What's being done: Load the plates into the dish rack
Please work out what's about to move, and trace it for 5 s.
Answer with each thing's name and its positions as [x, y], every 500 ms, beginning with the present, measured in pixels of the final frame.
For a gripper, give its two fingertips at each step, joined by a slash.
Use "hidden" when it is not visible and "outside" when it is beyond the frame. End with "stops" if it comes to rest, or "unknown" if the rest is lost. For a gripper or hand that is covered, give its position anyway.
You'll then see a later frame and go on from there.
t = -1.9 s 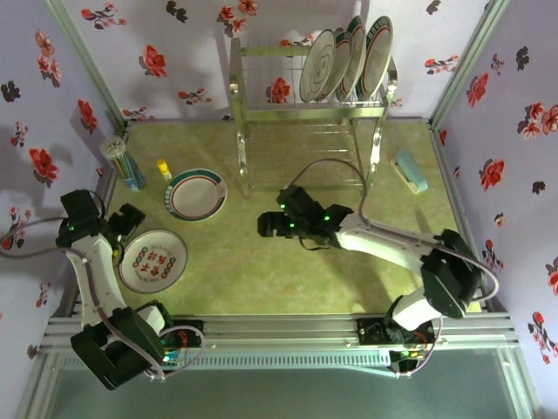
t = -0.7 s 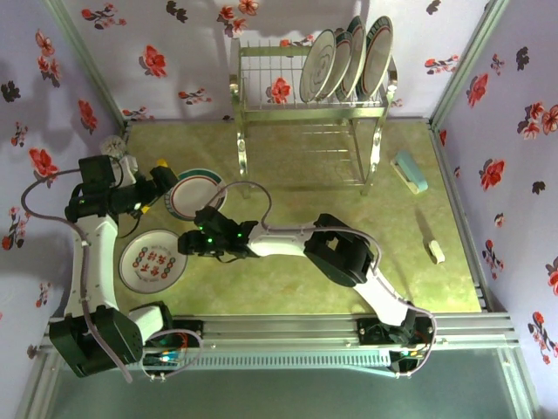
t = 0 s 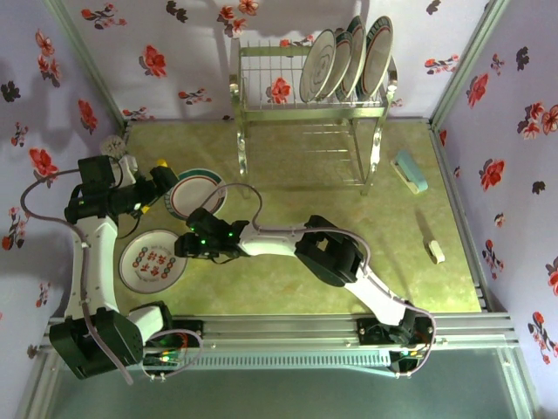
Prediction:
white plate with red pattern: [153, 261] [153, 261] [152, 261] [152, 262] [168, 253] [214, 236] [269, 224] [307, 206] [324, 161] [321, 96] [310, 37]
robot's right gripper: [178, 252]/[192, 253] [176, 254]/[188, 255] [177, 256]/[187, 257] [181, 256]/[182, 256] [194, 250]/[195, 250] [232, 227]/[233, 227] [297, 220]/[298, 219] [330, 212]/[332, 211] [356, 171]/[357, 171] [357, 109]/[359, 109] [329, 63]/[330, 63]

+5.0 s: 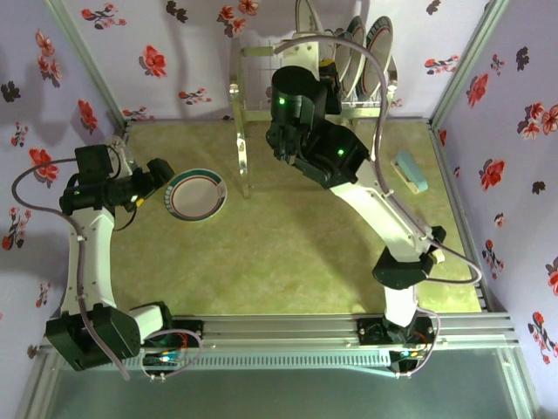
white plate with red pattern: [310, 37] [316, 31] [294, 50] [293, 39] [292, 42] [292, 42] [294, 43] [294, 49] [291, 56] stops
robot's left gripper: [147, 192]/[170, 172] [147, 193]/[170, 173] [148, 193]/[171, 173] [150, 192]/[173, 173] [154, 189]/[176, 171] [158, 188]/[180, 170] stops
robot's right gripper: [328, 64]/[330, 64] [333, 56]/[335, 56] [311, 67]/[312, 67] [309, 59]/[310, 59] [305, 63]/[306, 63] [298, 65]/[299, 66] [301, 64]/[302, 65] [304, 69]/[305, 69] [300, 73]/[301, 73] [298, 72]/[302, 73] [293, 71]/[297, 73]

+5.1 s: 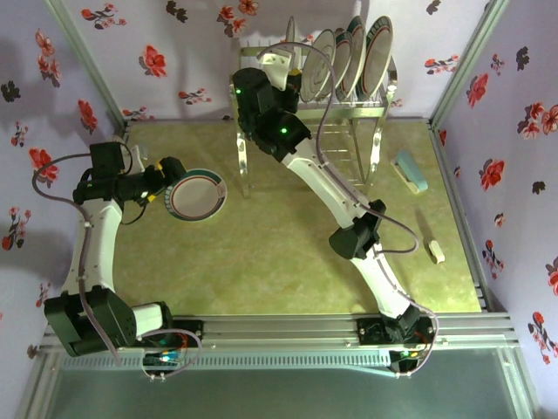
robot's left gripper: [161, 188]/[183, 171] [161, 188]/[183, 171] [161, 188]/[183, 171] [158, 193]/[180, 173] [156, 211]/[174, 185] [160, 222]/[175, 195] [168, 220]/[180, 195] [174, 220]/[182, 201] [177, 217]/[181, 207] [178, 215]/[179, 212] [178, 209]/[178, 209]
robot's right gripper: [292, 71]/[297, 73] [298, 67]/[305, 69] [314, 60]/[322, 63] [337, 57]/[381, 75] [361, 139]/[403, 149] [356, 206]/[392, 210] [339, 231]/[369, 235] stops

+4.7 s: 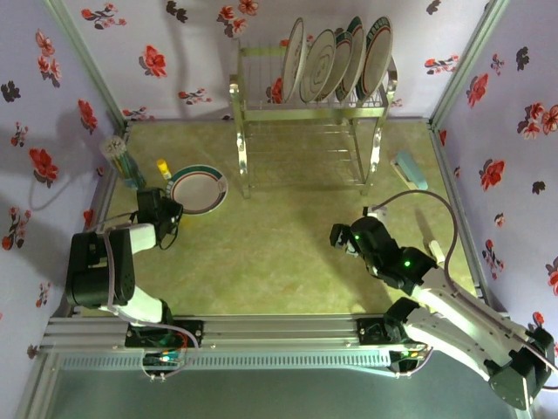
green-rimmed plate: [197, 189] [196, 195] [197, 200] [203, 202] [228, 194] [245, 189] [250, 187] [253, 189] [255, 189] [258, 189] [261, 189]
robot's left gripper: [179, 209]/[179, 209] [178, 211]/[178, 211] [171, 216]/[171, 216] [171, 211]/[171, 211] [193, 200]/[193, 200] [213, 190]/[213, 190] [216, 188]/[216, 188] [218, 189]/[218, 189] [227, 189]/[227, 189] stops
robot's right gripper: [339, 229]/[368, 235] [338, 230]/[367, 237] [328, 217]/[357, 222] [326, 198]/[354, 203] [307, 194]/[326, 196] [291, 189]/[304, 191] [293, 187]/[307, 189] [296, 185]/[310, 185] [290, 189]/[301, 189] [291, 187]/[297, 187] [295, 187]/[297, 187]

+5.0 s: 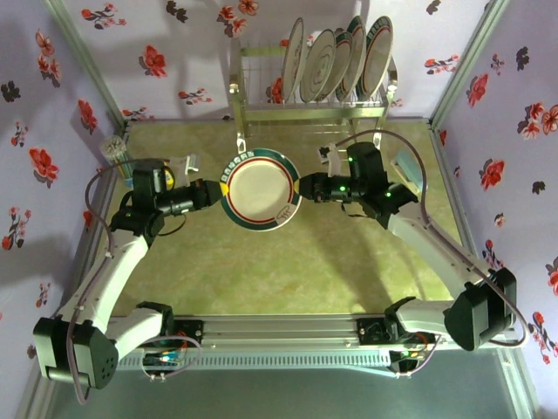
green-rimmed plate: [261, 189] [261, 189] [262, 191] [269, 185] [278, 136] [287, 69] [278, 37] [273, 37] [278, 42] [272, 51] [274, 53]
robot's left gripper: [227, 188]/[227, 188] [227, 188]/[227, 188] [223, 187]/[230, 185] [198, 177]/[220, 170] [169, 178]/[194, 165] [168, 175]/[193, 162] [168, 176]/[193, 163] [169, 176]/[195, 165] [171, 179]/[196, 168] stops
robot's right gripper: [295, 187]/[297, 187] [294, 188]/[296, 188] [295, 192]/[296, 192] [304, 183]/[305, 183] [315, 132]/[316, 131] [325, 81]/[327, 81] [300, 53]/[302, 53] [285, 61]/[286, 61] [285, 63]/[286, 63] [277, 70]/[279, 71] [279, 72]/[280, 73]

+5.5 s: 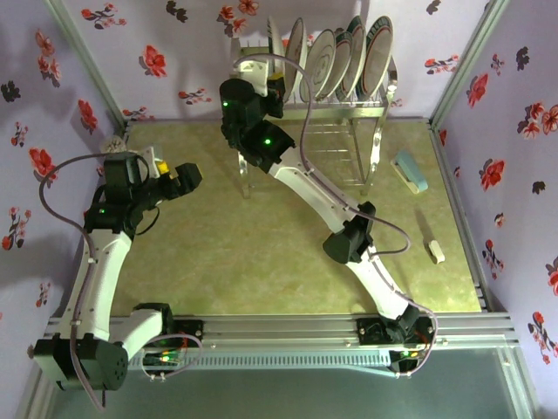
robot's left gripper: [171, 182]/[197, 171] [171, 182]/[197, 172] [171, 182]/[197, 172] [171, 182]/[197, 171] [170, 182]/[196, 171] [167, 177]/[194, 167] [166, 172]/[193, 163] [160, 182]/[190, 176] [146, 184]/[180, 181] [147, 196]/[180, 195] [138, 202]/[171, 197]
robot's right gripper: [279, 77]/[280, 77] [276, 77]/[282, 78] [274, 75]/[282, 77] [274, 68]/[284, 71] [303, 51]/[321, 56] [353, 72]/[399, 90] [389, 116]/[431, 135] [388, 156]/[429, 167] [389, 174]/[428, 181] [384, 187]/[420, 192] [396, 189]/[430, 197]

